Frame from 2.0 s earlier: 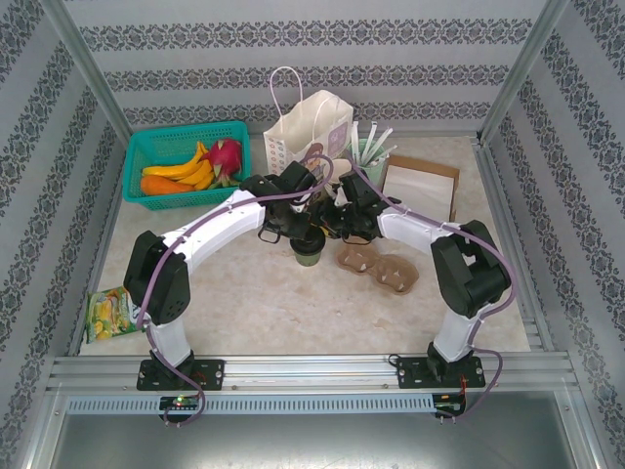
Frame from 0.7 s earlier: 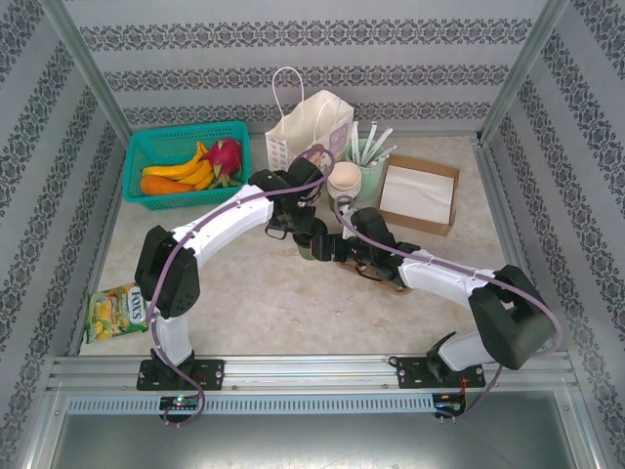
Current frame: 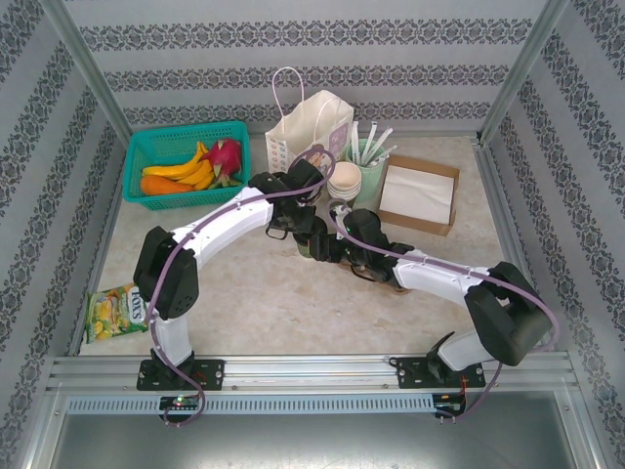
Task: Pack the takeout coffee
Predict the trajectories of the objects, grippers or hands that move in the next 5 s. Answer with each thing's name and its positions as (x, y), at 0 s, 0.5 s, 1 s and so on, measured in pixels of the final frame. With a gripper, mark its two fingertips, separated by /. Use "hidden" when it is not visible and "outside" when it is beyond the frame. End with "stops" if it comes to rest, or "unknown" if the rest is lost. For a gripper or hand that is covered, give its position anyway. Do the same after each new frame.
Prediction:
robot's left gripper: (298, 229)/(298, 229) (299, 225)/(299, 225) (300, 224)/(300, 224) (300, 224)/(300, 224) (299, 224)/(301, 225) (297, 225)/(302, 226) (270, 215)/(290, 213) (244, 229)/(277, 220) (245, 241)/(277, 231) stops
robot's right gripper: (312, 245)/(327, 243) (312, 243)/(328, 242) (324, 231)/(339, 235) (320, 224)/(331, 230) (319, 226)/(330, 233) (318, 226)/(329, 232) (316, 227)/(329, 234) (307, 226)/(334, 234) (294, 229)/(323, 231) (296, 233)/(321, 232) (295, 233)/(318, 232)

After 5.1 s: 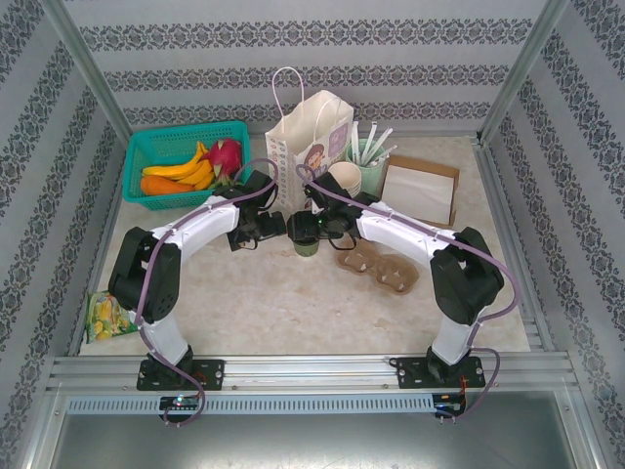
green coffee cup with black lid: (306, 234) (318, 236) (364, 218) (394, 224) (394, 210) (390, 197) (393, 194) stops
cardboard box of napkins: (419, 194) (419, 194) (419, 194) (419, 194) (422, 189) (427, 184) (431, 181) stops
robot's left gripper: (246, 244)/(278, 233) (246, 240)/(279, 229) (252, 231)/(283, 220) (247, 209)/(278, 199) (221, 193)/(253, 179) (235, 176)/(269, 168) (236, 176)/(269, 168) (236, 175)/(269, 167) (238, 170)/(271, 163) (237, 173)/(270, 165) (255, 153)/(284, 138)
robot's right gripper: (295, 232)/(318, 232) (310, 231)/(335, 231) (366, 211)/(389, 219) (393, 215)/(416, 227) (385, 201)/(406, 214) (382, 181)/(403, 194) (391, 182)/(411, 196) (389, 180)/(408, 194) (388, 180)/(410, 195) (387, 180)/(412, 197) (400, 172)/(430, 190)

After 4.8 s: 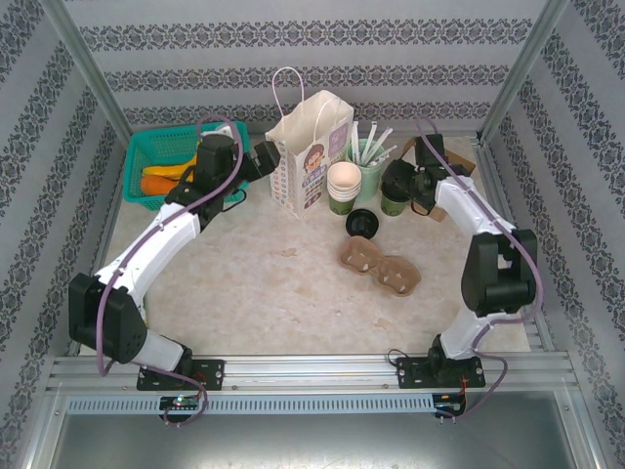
white printed paper bag: (309, 153) (309, 153) (309, 153) (303, 157) (293, 164) (274, 184) (274, 205) (290, 217) stops
robot's left gripper: (242, 164)/(272, 151) (263, 156)/(291, 139) (270, 156)/(292, 142) (275, 149)/(277, 148) (262, 153)/(262, 153) (231, 183)/(231, 182) (237, 195)/(238, 195) (227, 192)/(262, 187) (248, 155)/(274, 178) (273, 164)/(279, 172) (277, 177)/(277, 178)
robot's right gripper: (392, 178)/(419, 196) (418, 179)/(450, 197) (425, 190)/(458, 208) (421, 195)/(454, 211) (402, 191)/(434, 205) (393, 191)/(424, 204) (395, 193)/(426, 207) (395, 192)/(427, 206) (390, 186)/(421, 201) (393, 192)/(425, 206) (372, 244)/(395, 254)

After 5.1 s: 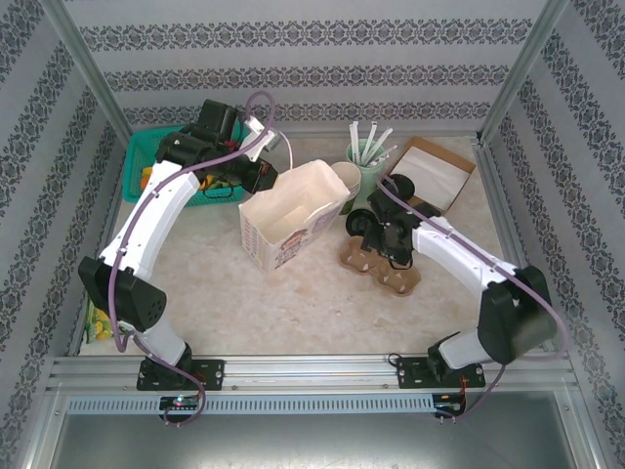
white printed paper bag: (293, 215) (294, 218) (295, 223) (295, 223) (297, 224) (300, 227) (303, 230) (304, 231) (304, 228) (308, 220) (309, 219)
brown pulp cup carrier: (380, 266) (380, 266) (380, 266) (379, 265) (389, 261) (394, 201) (340, 173) (310, 182) (312, 202) (312, 211) (311, 216)
robot's left gripper: (277, 180)/(277, 180) (279, 185)/(280, 186) (280, 185)/(280, 186) (280, 185)/(281, 186) (281, 186)/(282, 186) (284, 187)/(284, 188) (287, 190)/(288, 190) (288, 188)/(288, 189) (290, 184)/(290, 184) (293, 178)/(294, 178) (297, 176)/(297, 176)
robot's right gripper: (371, 247)/(393, 256) (374, 258)/(388, 264) (374, 264)/(384, 269) (373, 264)/(382, 268) (389, 260)/(390, 261) (404, 197)/(405, 197) (322, 165)/(323, 165) (311, 185)/(312, 186) (317, 208)/(318, 208) (316, 213)/(317, 213) (315, 216)/(316, 216)

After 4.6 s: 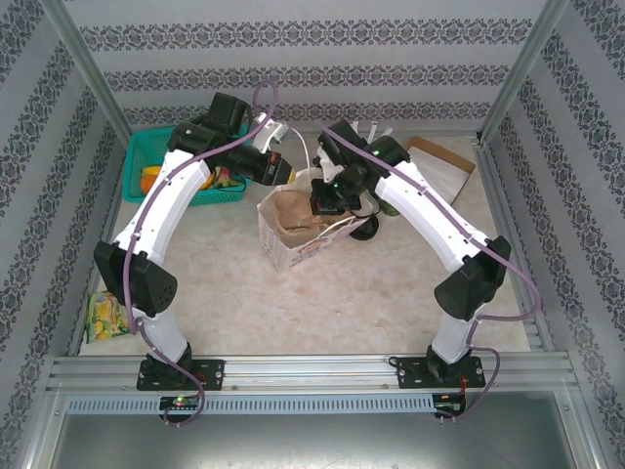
brown pulp cup carrier: (311, 212) (311, 217) (311, 221) (309, 223) (309, 224) (309, 231) (309, 230) (308, 231) stops
robot's left gripper: (294, 178)/(294, 178) (297, 176)/(297, 176) (293, 175)/(294, 175) (294, 175)/(294, 175) (294, 175)/(295, 175) (295, 171)/(297, 172) (279, 178)/(290, 187) (290, 195)/(297, 225) (310, 210)/(312, 233) (316, 221)/(316, 222) (316, 223)/(316, 223)
robot's right gripper: (316, 213)/(317, 213) (315, 217)/(316, 216) (313, 224)/(314, 224) (315, 222)/(316, 222) (310, 223)/(311, 222) (313, 233)/(314, 233) (313, 234)/(313, 234) (311, 234)/(312, 234) (309, 232)/(310, 232) (312, 233)/(313, 233) (314, 234)/(315, 234)

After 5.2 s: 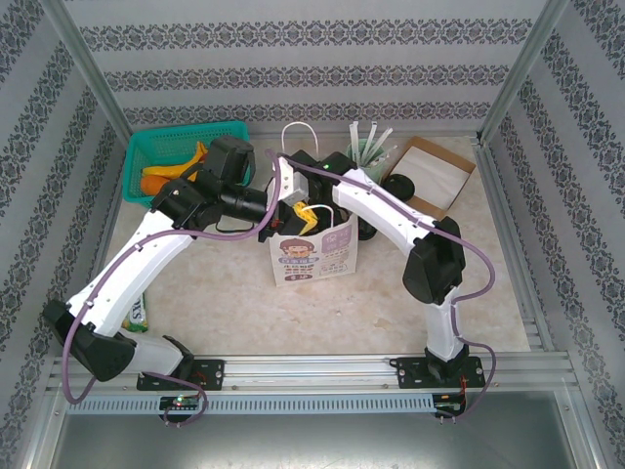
robot's left gripper: (316, 223)/(316, 223) (303, 207)/(304, 217) (258, 158)/(277, 171) (270, 152)/(285, 154) (284, 146)/(284, 146) (281, 149)/(281, 149) stops
robot's right gripper: (313, 236)/(314, 236) (310, 240)/(311, 240) (309, 240)/(310, 240) (308, 239)/(309, 239) (309, 238)/(310, 238) (308, 237)/(309, 237) (311, 241)/(311, 241) (312, 246)/(313, 246) (311, 250)/(312, 250) (304, 251)/(318, 249) (312, 249)/(313, 249)

